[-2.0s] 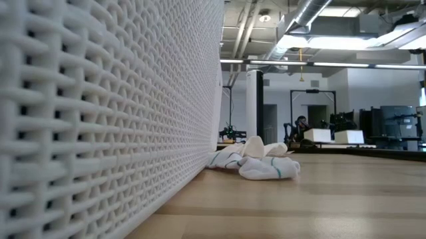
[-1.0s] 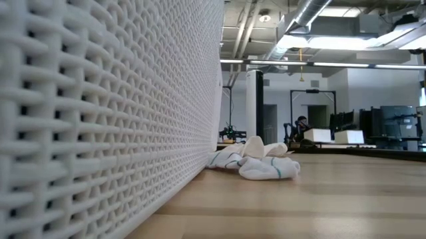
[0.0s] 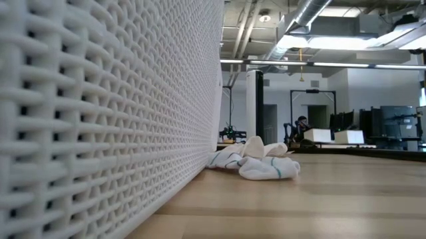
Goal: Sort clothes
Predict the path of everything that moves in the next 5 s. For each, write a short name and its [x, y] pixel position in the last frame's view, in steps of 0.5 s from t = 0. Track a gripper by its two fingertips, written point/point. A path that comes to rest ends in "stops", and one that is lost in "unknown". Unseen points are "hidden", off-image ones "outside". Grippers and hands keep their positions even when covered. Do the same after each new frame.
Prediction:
white sock with green stripes: [254, 166] [254, 166] [254, 166] [254, 166] [254, 166] [245, 164] [266, 159] [313, 144] hidden hidden hidden
black robot gripper: outside outside outside [293, 99]/[288, 92] [260, 135]/[259, 131] [238, 158]/[239, 156] [268, 154]/[269, 152] [313, 129]/[313, 126] outside outside outside

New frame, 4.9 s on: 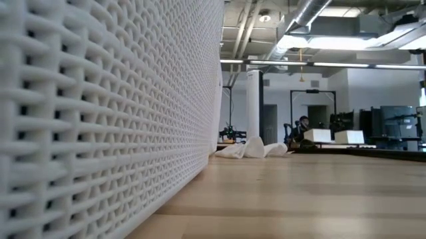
black robot gripper: outside outside outside outside [238, 3]/[239, 4] [238, 8]/[241, 11] [246, 30]/[250, 35] [255, 48]/[258, 52] [264, 73]/[267, 76] [272, 97]/[276, 100] [259, 131]/[262, 132]

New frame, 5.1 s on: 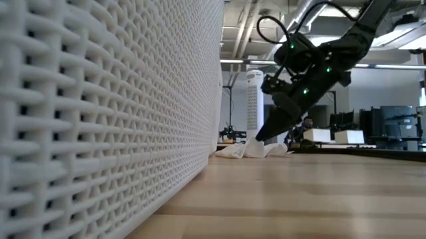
white garment with tag: [253, 149] [250, 146] [265, 100] [276, 72] [284, 54] [279, 33] [271, 23] [253, 21] hidden hidden hidden
black robot gripper: [256, 139]/[259, 139] [253, 132]/[254, 133] [272, 60]/[274, 61] [284, 20]/[286, 22] [294, 0]/[296, 2] outside outside outside outside outside [338, 7]/[341, 10]

